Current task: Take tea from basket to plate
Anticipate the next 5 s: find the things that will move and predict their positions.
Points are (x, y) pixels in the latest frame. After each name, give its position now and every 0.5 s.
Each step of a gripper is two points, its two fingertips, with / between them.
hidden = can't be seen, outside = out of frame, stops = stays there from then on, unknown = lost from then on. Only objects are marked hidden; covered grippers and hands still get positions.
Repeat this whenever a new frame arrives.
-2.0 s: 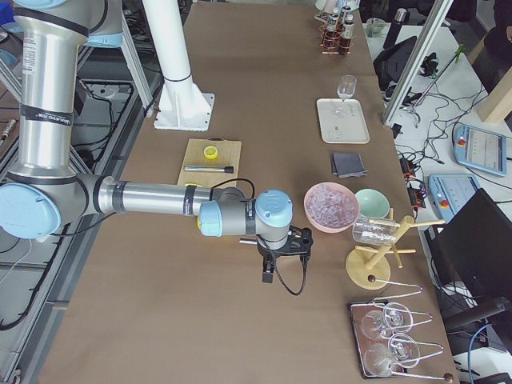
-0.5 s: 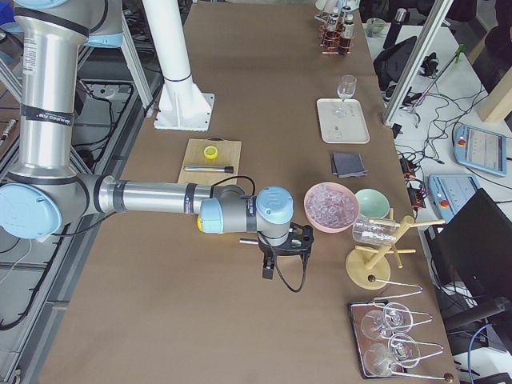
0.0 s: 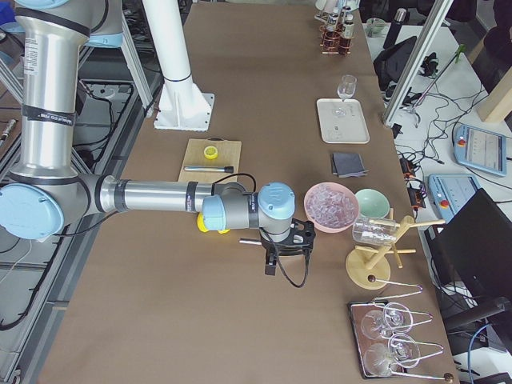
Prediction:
robot's right gripper: (275, 242)/(272, 269) (278, 233)/(277, 259) (287, 219)/(290, 244) (289, 214)/(292, 238) (292, 200)/(299, 222) (294, 175)/(304, 195) (294, 157)/(307, 174) (298, 143)/(315, 157) (303, 144)/(322, 155) (304, 133)/(324, 143) (295, 121)/(315, 130)

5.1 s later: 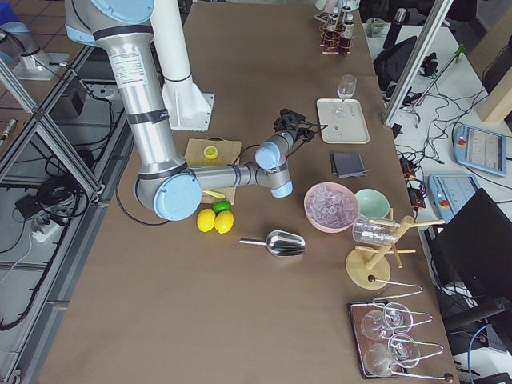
copper wire basket: (336, 34) (334, 31) (332, 28) (325, 28) (305, 38) (289, 51) (277, 68) (266, 84) (264, 92) (265, 95) (266, 98)
tea bottle with white cap: (346, 37) (344, 34) (341, 32) (334, 33) (315, 44) (299, 57) (288, 74) (277, 92) (275, 100) (278, 103) (279, 106)
tea bottle with white cap: (330, 31) (328, 28) (326, 25) (318, 25) (297, 35) (280, 47) (269, 63) (257, 78) (255, 86) (256, 89) (258, 92)
tea bottle with white cap: (343, 26) (342, 23) (341, 20) (334, 21) (315, 29) (299, 40) (288, 56) (277, 72) (275, 79) (276, 81) (278, 83)
robot's left gripper: outside outside outside outside outside (291, 15)/(295, 14) (276, 37)/(281, 37) (270, 51)/(275, 50) (268, 58)/(273, 58) (271, 63)/(276, 62) (271, 63)/(276, 62)
robot's right gripper: (292, 120)/(312, 128) (289, 118)/(309, 126) (288, 120)/(308, 128) (286, 117)/(306, 124) (284, 117)/(304, 124) (284, 117)/(304, 124) (282, 118)/(302, 126) (281, 119)/(300, 126) (280, 120)/(299, 128) (277, 117)/(297, 121) (272, 114)/(292, 118)

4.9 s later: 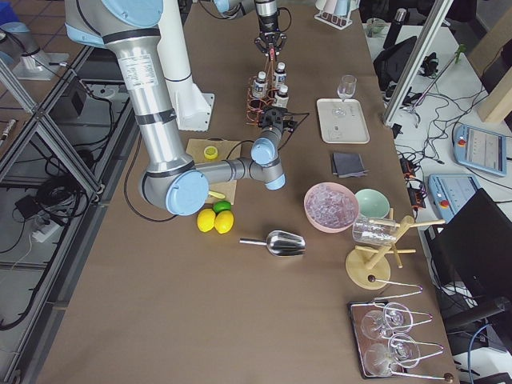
tea bottle with white cap: (279, 106) (279, 106) hidden hidden hidden hidden hidden hidden (302, 74) (317, 87) (342, 109)
robot's right gripper: (272, 116)/(292, 119) (275, 107)/(294, 110) (278, 93)/(297, 98) (274, 86)/(293, 93) (274, 83)/(289, 89) (277, 85)/(287, 89) (280, 87)/(287, 89) (285, 80)/(292, 82) (290, 60)/(298, 63) (310, 54)/(318, 57) (349, 78)/(356, 82)

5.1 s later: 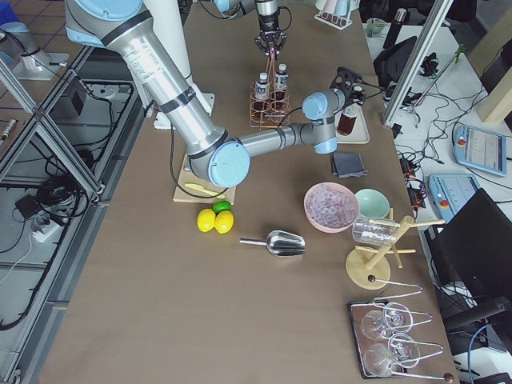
copper wire basket: (270, 98) (270, 98) (270, 98) (270, 98) (270, 98) (270, 98) (270, 98) (270, 98) (272, 94) (280, 77) (290, 58)
tea bottle with white cap: (260, 94) (260, 94) (260, 94) (260, 94) (260, 94) (260, 94) (260, 94) (260, 94) (262, 88) (270, 71) (281, 51)
tea bottle with white cap: (280, 84) (280, 84) (280, 84) (280, 84) (280, 84) (280, 84) (280, 84) (280, 84) (282, 80) (290, 64) (301, 45)
robot's left gripper: (272, 62)/(276, 61) (272, 62)/(276, 61) (272, 62)/(276, 61) (271, 62)/(276, 62) (271, 63)/(276, 62) (271, 63)/(276, 62) (272, 62)/(276, 62) (272, 62)/(277, 61) (275, 56)/(280, 56) (285, 34)/(290, 33) (294, 16)/(299, 15)
robot's right gripper: (355, 86)/(362, 90) (361, 96)/(367, 100) (358, 92)/(363, 96) (352, 91)/(358, 95) (349, 93)/(354, 97) (347, 94)/(352, 98) (343, 90)/(353, 98) (343, 86)/(358, 97) (340, 92)/(357, 102) (341, 105)/(359, 115) (330, 112)/(347, 123)

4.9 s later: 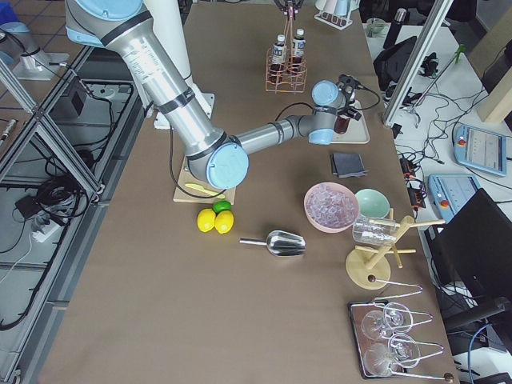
copper wire basket: (286, 64) (301, 40) (312, 28) (322, 22) (330, 18) (332, 21) (331, 24) (331, 28) stops
tea bottle with white cap: (277, 57) (293, 34) (305, 23) (313, 17) (322, 14) (325, 17) (324, 20) (324, 24) stops
tea bottle with white cap: (297, 50) (312, 30) (322, 19) (330, 15) (338, 12) (341, 15) (340, 18) (339, 22) stops
robot's left gripper: (291, 20)/(296, 19) outside outside outside outside outside outside outside outside outside outside
robot's right gripper: (335, 109)/(352, 119) (317, 127)/(332, 142) (295, 157)/(304, 177) (269, 203)/(271, 227) (261, 238)/(256, 263) (273, 244)/(266, 268) (286, 247)/(278, 271) (285, 250)/(276, 273) (286, 250)/(277, 274) (286, 248)/(280, 273) (284, 249)/(282, 275)

